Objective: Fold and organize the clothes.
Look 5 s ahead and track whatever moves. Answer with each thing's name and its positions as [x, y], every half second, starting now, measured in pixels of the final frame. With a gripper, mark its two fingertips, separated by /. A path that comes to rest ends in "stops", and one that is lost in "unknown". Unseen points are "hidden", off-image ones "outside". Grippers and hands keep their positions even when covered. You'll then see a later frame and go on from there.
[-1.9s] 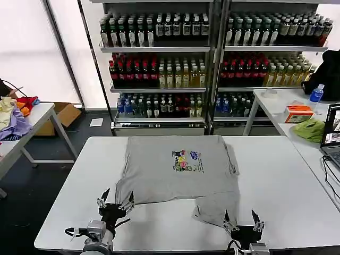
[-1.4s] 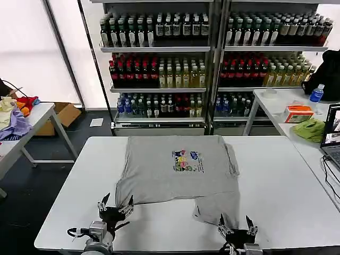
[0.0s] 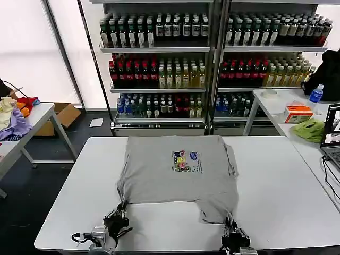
gray printed shirt: [181, 173] [181, 172] [179, 165] [178, 159] [178, 156] [179, 156] [179, 156] [179, 156] [179, 156] [179, 156] [179, 160]
robot's left gripper: [127, 203]/[127, 203] [127, 191]/[127, 191] [128, 174]/[128, 174] [130, 160]/[130, 160] [127, 153]/[143, 153] [124, 154]/[140, 154] [123, 159]/[140, 159] [122, 164]/[139, 164] [123, 166]/[134, 166] [129, 170]/[129, 170] [130, 173]/[130, 173]
robot's right gripper: [228, 216]/[228, 216] [231, 196]/[231, 196] [232, 171]/[232, 171] [229, 148]/[229, 148] [217, 145]/[234, 144] [213, 143]/[230, 145] [224, 154]/[241, 156] [229, 166]/[246, 168] [228, 169]/[242, 170] [233, 174]/[233, 174] [233, 177]/[233, 177]

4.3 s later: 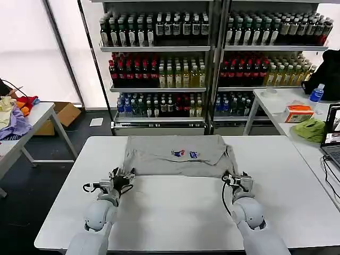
gray printed shirt: [179, 156] [180, 157] [179, 164] [180, 175] [182, 193] [183, 199] stops
robot's left gripper: [128, 168]/[128, 168] [130, 173]/[130, 173] [127, 172]/[127, 172] [120, 189]/[120, 189] [105, 212]/[126, 213] [108, 209]/[130, 210] [110, 175]/[132, 178] [128, 161]/[145, 167] [127, 155]/[143, 160] [124, 158]/[139, 162] [124, 163]/[138, 166]
robot's right gripper: [234, 172]/[234, 172] [232, 177]/[232, 177] [234, 175]/[234, 175] [240, 202]/[240, 202] [240, 226]/[263, 229] [247, 214]/[271, 218] [248, 171]/[271, 173] [224, 150]/[241, 147] [217, 142]/[232, 140] [209, 145]/[223, 142] [204, 151]/[218, 149]

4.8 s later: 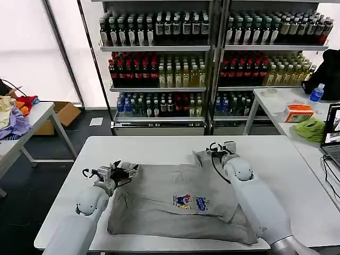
gray printed shirt: [183, 199] [183, 200] [183, 200] [183, 199] [183, 196] [181, 200] [181, 208] [182, 212] stops
robot's left gripper: [124, 161]/[139, 164] [132, 167]/[132, 167] [133, 171]/[133, 171] [134, 167]/[134, 167] [132, 156]/[132, 156] [128, 165]/[128, 165] [130, 181]/[130, 181] [130, 190]/[130, 190] [130, 195]/[132, 196] [126, 195]/[133, 197] [113, 189]/[132, 194]
robot's right gripper: [205, 149]/[219, 146] [211, 153]/[212, 152] [214, 156]/[214, 156] [216, 152]/[216, 152] [215, 139]/[215, 139] [222, 157]/[222, 157] [238, 179]/[238, 179] [242, 198]/[242, 198] [239, 203]/[239, 203] [232, 207]/[252, 207] [236, 194]/[257, 194]

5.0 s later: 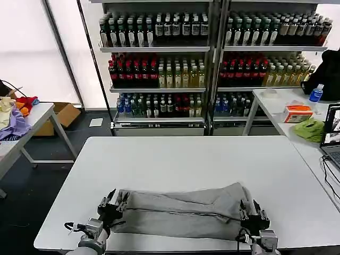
gray printed shirt: [182, 213] [182, 213] [182, 213] [163, 211] [128, 206] [98, 201] [112, 203] [121, 203] [123, 203] stops
robot's left gripper: [113, 189]/[132, 194] [120, 198]/[123, 198] [124, 205]/[124, 205] [121, 204]/[121, 204] [54, 183]/[54, 183] [49, 174]/[49, 174] [108, 184]/[108, 184] [133, 184]/[133, 184] [148, 189]/[148, 189] [148, 194]/[166, 198] [158, 190]/[175, 190]
robot's right gripper: [236, 194]/[257, 194] [235, 185]/[257, 184] [237, 182]/[260, 182] [239, 180]/[262, 180] [234, 179]/[257, 179] [236, 178]/[258, 179] [239, 180]/[262, 181] [237, 184]/[261, 186] [235, 187]/[258, 189] [231, 188]/[254, 189] [229, 188]/[252, 188]

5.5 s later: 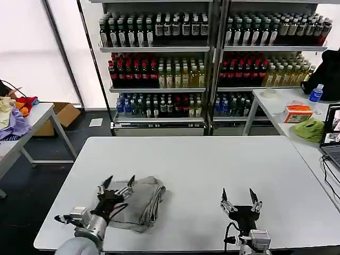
gray printed shirt: [125, 204] [125, 204] [126, 204] [127, 204] [121, 204] [98, 200] [66, 195] [106, 195] [138, 196] [144, 198] [144, 198]
robot's left gripper: [116, 175]/[135, 175] [95, 182]/[115, 183] [93, 190]/[109, 191] [103, 196]/[108, 196] [106, 200]/[106, 200] [59, 188]/[59, 188] [45, 173]/[45, 173] [126, 180]/[126, 180] [161, 182]/[179, 186] [160, 173]/[178, 175] [116, 165]/[136, 166]
robot's right gripper: [224, 186]/[246, 186] [224, 185]/[246, 185] [224, 187]/[246, 187] [224, 187]/[246, 187] [225, 187]/[248, 186] [223, 186]/[245, 186] [225, 186]/[248, 186] [228, 191]/[251, 191] [225, 195]/[247, 196] [214, 191]/[234, 192] [181, 188]/[199, 189]

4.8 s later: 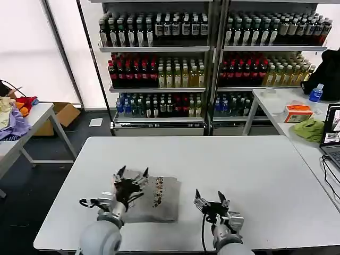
gray printed shirt: [144, 198] [144, 198] [146, 198] [148, 198] [173, 193] [202, 188] stops
robot's left gripper: [130, 166]/[149, 167] [105, 165]/[125, 165] [99, 167]/[119, 167] [97, 169]/[117, 168] [98, 167]/[118, 166] [100, 169]/[120, 169] [104, 172]/[124, 172] [106, 175]/[126, 175] [106, 176]/[126, 176] [106, 178]/[126, 177] [101, 181]/[121, 180]
robot's right gripper: [195, 187]/[213, 189] [167, 192]/[184, 193] [169, 196]/[169, 196] [174, 195]/[174, 195] [200, 184]/[200, 184] [221, 181]/[239, 179] [220, 176]/[239, 174] [212, 193]/[230, 193] [213, 199]/[232, 198] [209, 178]/[228, 176] [190, 154]/[207, 152]

